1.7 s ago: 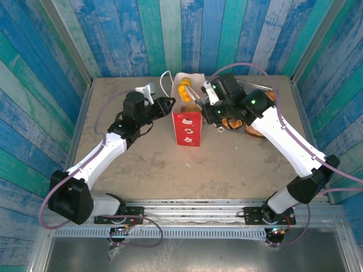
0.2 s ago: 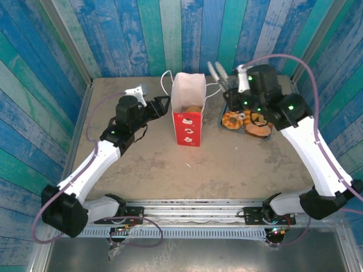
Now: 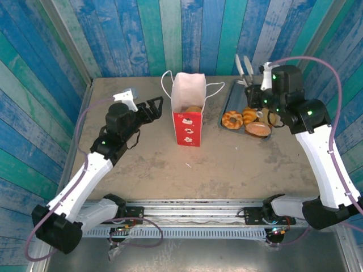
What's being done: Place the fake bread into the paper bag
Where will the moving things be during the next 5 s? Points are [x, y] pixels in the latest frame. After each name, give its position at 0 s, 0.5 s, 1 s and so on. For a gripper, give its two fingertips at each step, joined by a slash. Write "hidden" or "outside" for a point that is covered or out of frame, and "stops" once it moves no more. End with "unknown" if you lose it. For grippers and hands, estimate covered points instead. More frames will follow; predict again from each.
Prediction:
golden croissant: [250, 113] [250, 113] [250, 113] [250, 113] [250, 113] [249, 111] [249, 106] [251, 93] [233, 85] [204, 80] [184, 79]
robot's left gripper: [146, 103]/[162, 99] [131, 119]/[149, 114] [130, 119]/[148, 115] [134, 120]/[151, 115] [134, 120]/[152, 116] [134, 121]/[152, 116] [133, 120]/[151, 115] [138, 116]/[155, 113] [154, 111]/[169, 107] [162, 105]/[173, 100] [167, 106]/[175, 101]
robot's right gripper: [245, 90]/[254, 90] [261, 115]/[270, 117] [256, 124]/[266, 125] [252, 123]/[263, 124] [251, 122]/[262, 123] [251, 122]/[259, 122] [252, 117]/[259, 117] [254, 108]/[261, 108] [253, 96]/[261, 96] [225, 90]/[233, 88] [201, 107]/[208, 103]

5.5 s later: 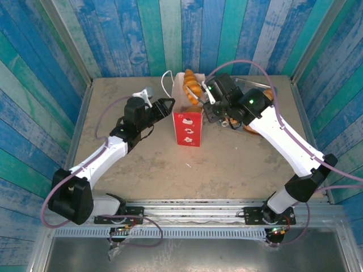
golden croissant: [192, 87] [192, 92] [193, 98] stops
orange striped ring bread: [232, 114] [232, 114] [232, 114] [232, 114] [232, 114] [232, 114] [232, 114] [232, 114] [232, 114] [233, 114] [231, 96]
robot's left gripper: [166, 106]/[174, 101] [166, 106]/[174, 101] [164, 106]/[174, 100] [149, 103]/[163, 98] [128, 114]/[144, 109] [125, 117]/[142, 111] [125, 118]/[143, 112] [126, 118]/[144, 112] [126, 118]/[144, 112] [126, 119]/[144, 113] [130, 113]/[147, 108]
robot's right gripper: [206, 110]/[215, 105] [204, 111]/[215, 106] [206, 106]/[216, 101] [212, 98]/[224, 93] [251, 98]/[263, 97] [247, 123]/[258, 123] [245, 119]/[254, 118] [244, 119]/[253, 118] [243, 121]/[252, 121] [244, 121]/[251, 120] [251, 110]/[257, 109]

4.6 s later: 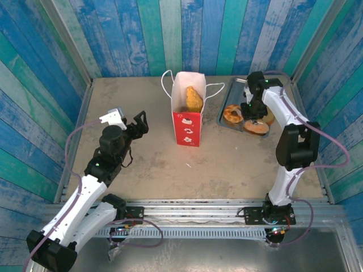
orange striped ring bread: [234, 113] [230, 91] [226, 70] [220, 55] [206, 69] [191, 83] [190, 90] [188, 103] hidden hidden hidden
robot's left gripper: [126, 118]/[144, 113] [134, 110]/[151, 106] [157, 103]/[170, 99] [166, 103]/[174, 98] [168, 103]/[173, 99] [168, 102]/[173, 99] [168, 102]/[173, 100] [168, 103]/[172, 100] [164, 104]/[172, 99] [140, 105]/[157, 99] [134, 112]/[151, 107]
robot's right gripper: [245, 120]/[251, 119] [253, 107]/[259, 107] [258, 94]/[265, 94] [238, 81]/[246, 80] [207, 92]/[214, 88] [211, 100]/[218, 96] [210, 106]/[218, 102] [209, 106]/[218, 101] [217, 99]/[227, 94] [257, 102]/[268, 102] [265, 112]/[275, 113]

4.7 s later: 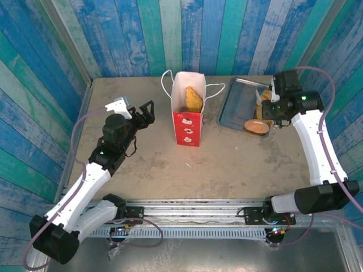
orange and cream pastry: [265, 99] [265, 99] [265, 99] [265, 98] [265, 97] [264, 90] [262, 80] [247, 61] [212, 64] [187, 77] [185, 89]
robot's left gripper: [135, 108]/[152, 102] [133, 112]/[151, 108] [133, 113]/[151, 109] [134, 113]/[152, 109] [134, 113]/[152, 109] [134, 114]/[152, 111] [142, 110]/[159, 107] [161, 106]/[173, 101] [166, 105]/[175, 99] [168, 104]/[175, 99] [169, 104]/[174, 101]
robot's right gripper: [265, 112]/[276, 112] [265, 110]/[274, 112] [264, 106]/[273, 109] [260, 107]/[270, 110] [260, 108]/[269, 111] [261, 106]/[268, 108] [263, 95]/[270, 97] [253, 88]/[261, 89] [228, 94]/[236, 93] [202, 104]/[210, 101] [199, 108]/[207, 105]

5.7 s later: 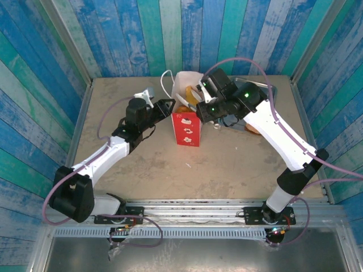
oval sesame bun: [258, 127] [258, 127] [258, 127] [258, 127] [258, 127] [258, 127] [258, 127] [258, 127] [258, 122] [250, 101] [217, 81]
robot's left gripper: [168, 105]/[175, 101] [159, 103]/[169, 98] [141, 108]/[157, 103] [140, 111]/[156, 106] [140, 111]/[157, 106] [140, 112]/[157, 107] [140, 111]/[157, 107] [139, 111]/[157, 106] [139, 112]/[156, 108] [145, 111]/[160, 104] [159, 100]/[172, 93]
robot's right gripper: [197, 114]/[208, 111] [203, 101]/[214, 98] [256, 94]/[268, 95] [265, 131]/[278, 132] [266, 136]/[279, 133] [266, 138]/[279, 134] [264, 136]/[276, 130] [262, 136]/[273, 129] [265, 132]/[273, 128] [265, 119]/[274, 116] [238, 104]/[247, 101]

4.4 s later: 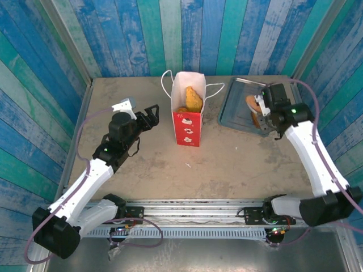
oval sesame bun: [256, 105] [224, 85] [194, 68] [189, 74] [189, 84] [191, 96] [193, 109] [193, 114] stops
robot's left gripper: [142, 113]/[157, 107] [156, 100]/[170, 93] [164, 100]/[175, 93] [164, 102]/[173, 96] [166, 101]/[172, 97] [165, 101]/[172, 97] [165, 102]/[172, 97] [161, 103]/[171, 97] [142, 105]/[158, 99] [138, 112]/[155, 107] [138, 113]/[155, 108]
robot's right gripper: [265, 123]/[274, 119] [249, 104]/[258, 102] [210, 98]/[219, 94] [200, 95]/[209, 91] [201, 105]/[209, 101] [201, 105]/[209, 101] [200, 106]/[211, 100] [209, 97]/[221, 92] [245, 91]/[258, 90] [263, 122]/[275, 122] [262, 127]/[275, 127]

